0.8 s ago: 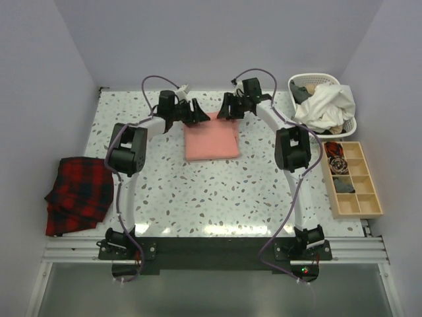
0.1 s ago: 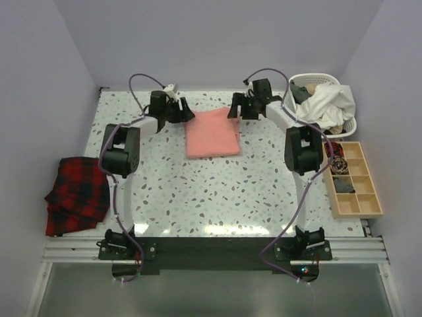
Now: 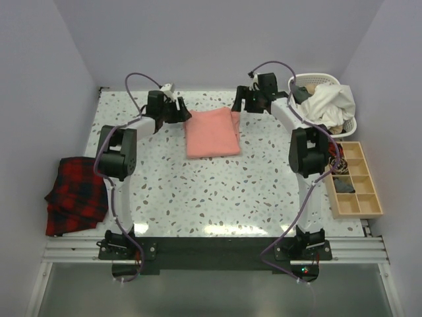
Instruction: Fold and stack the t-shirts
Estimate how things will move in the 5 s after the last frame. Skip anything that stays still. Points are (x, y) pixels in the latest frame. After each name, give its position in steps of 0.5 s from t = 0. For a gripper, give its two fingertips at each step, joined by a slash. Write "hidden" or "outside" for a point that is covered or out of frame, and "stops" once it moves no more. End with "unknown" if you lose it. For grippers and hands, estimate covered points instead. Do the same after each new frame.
folded pink t-shirt: (212, 133) (213, 134) (214, 134) (215, 138) (217, 138) (220, 137) (171, 119) (133, 108) (121, 107) stops
robot's left gripper: (179, 116)/(191, 115) (180, 128)/(191, 126) (194, 129)/(203, 128) (193, 134)/(204, 133) (197, 137)/(205, 137) (214, 133)/(214, 133) (141, 101)/(142, 101) (120, 109)/(120, 109) (101, 106)/(102, 106) (85, 98)/(101, 97) (111, 66)/(136, 67)
robot's right gripper: (233, 110)/(247, 111) (233, 120)/(247, 122) (222, 125)/(235, 127) (229, 128)/(244, 129) (237, 121)/(253, 120) (239, 128)/(255, 127) (239, 128)/(256, 127) (237, 134)/(253, 133) (235, 136)/(250, 136) stops

